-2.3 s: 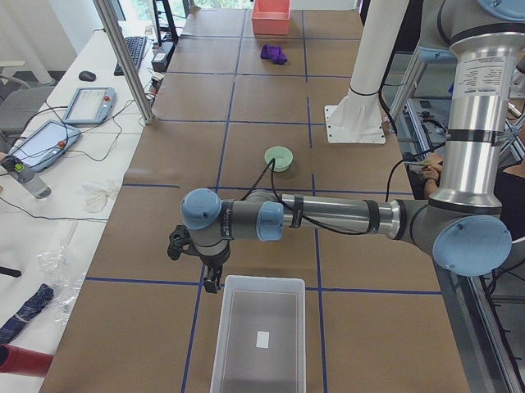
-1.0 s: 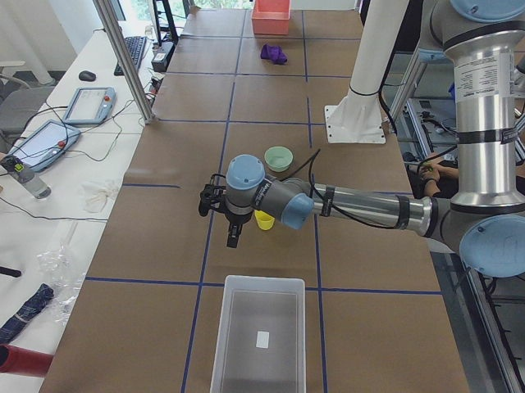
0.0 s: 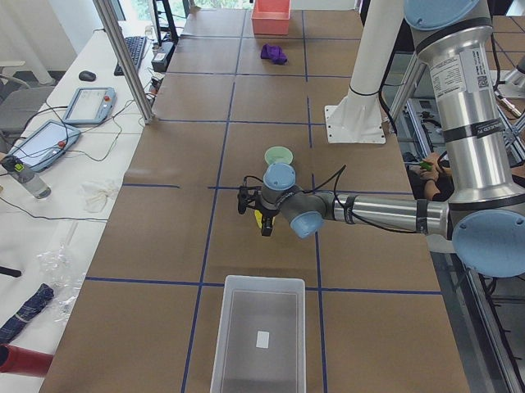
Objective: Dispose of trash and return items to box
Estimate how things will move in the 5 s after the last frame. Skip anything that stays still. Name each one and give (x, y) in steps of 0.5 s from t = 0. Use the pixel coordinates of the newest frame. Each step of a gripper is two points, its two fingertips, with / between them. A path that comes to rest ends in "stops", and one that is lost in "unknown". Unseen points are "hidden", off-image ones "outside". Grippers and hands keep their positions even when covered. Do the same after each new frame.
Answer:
yellow cup: (264, 219) (264, 219) (264, 219) (263, 218) (261, 215) (258, 210) (246, 210) (228, 216) (213, 231) (201, 245) (199, 262)
robot's left gripper: (264, 232)/(265, 209) (265, 234)/(266, 213) (266, 234)/(267, 216) (265, 230)/(266, 220) (263, 219)/(263, 218) (260, 211)/(260, 211) (245, 221)/(245, 220) (217, 221)/(217, 220) (202, 235)/(202, 234) (193, 256)/(194, 255) (190, 269)/(191, 268)
robot's right gripper: (253, 5)/outside (253, 5)/outside (253, 5)/outside (252, 5)/outside (252, 6)/outside (250, 7)/(251, 2) (253, 17)/(255, 12) (265, 34)/(266, 28) (269, 47)/(269, 40) (269, 52)/(269, 45) (269, 54)/(269, 49)

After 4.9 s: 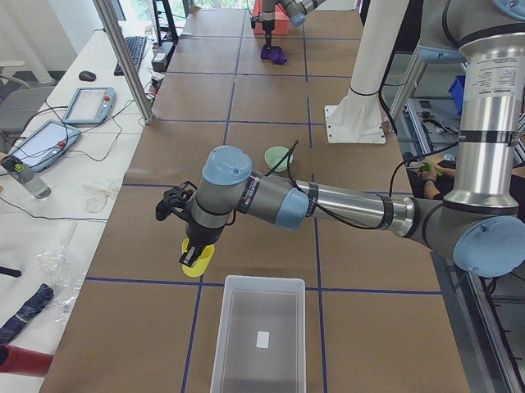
yellow cup: (197, 258) (208, 281) (220, 304) (239, 305) (260, 300) (262, 301) stops
purple cloth: (274, 54) (272, 51) (269, 49) (265, 40) (259, 30) (257, 27) (256, 25) (257, 20) (261, 13) (265, 5) (268, 7)
robot's left gripper: (190, 266)/(190, 266) (197, 294)/(198, 293) (213, 316)/(213, 315) (243, 310)/(243, 309) (258, 306)/(258, 305) (263, 311)/(263, 310) (258, 311)/(261, 301) (243, 303)/(254, 277) (230, 269)/(237, 242) (237, 229)/(240, 205) (251, 203)/(251, 181)
robot's right gripper: (269, 54)/(269, 48) (269, 53)/(269, 52) (267, 40)/(267, 40) (262, 24)/(262, 23) (258, 13)/(258, 13) (256, 7)/(256, 6) (256, 4)/(256, 4) (256, 3)/(256, 3) outside outside outside

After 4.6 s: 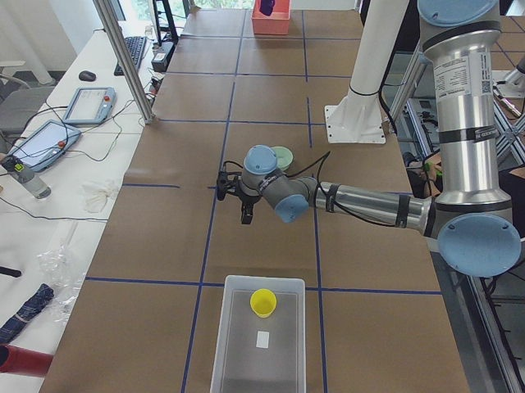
light green bowl: (278, 159) hidden hidden hidden (278, 158) (277, 151) (271, 147) (253, 151) (234, 156) (228, 193) (232, 259)
purple cloth: (267, 3) (269, 8) (271, 13) stops
robot's left gripper: (243, 221)/(244, 198) (252, 196)/(252, 175) (260, 181)/(259, 161) (272, 177)/(271, 158) (281, 177)/(278, 161) (279, 166)/(279, 163) (277, 151)/(277, 150) (259, 141)/(259, 140) (230, 157)/(230, 157) (204, 208)/(204, 207) (202, 279)/(203, 278)
robot's right gripper: outside outside outside outside outside outside outside (261, 1)/outside (259, 6)/(259, 0) stops

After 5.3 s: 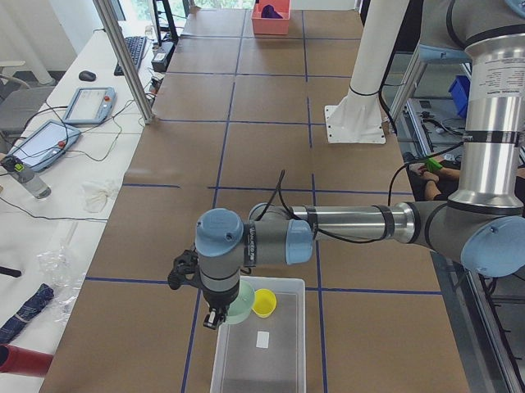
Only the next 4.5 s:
light green bowl: (235, 302) (255, 337) (255, 362) (254, 372) stops
robot's left gripper: (222, 319)/(223, 318) (247, 355)/(247, 354) (250, 375)/(251, 373) (243, 386)/(251, 360) (219, 362)/(232, 326) (223, 315)/(230, 282) (225, 292)/(232, 262) stops

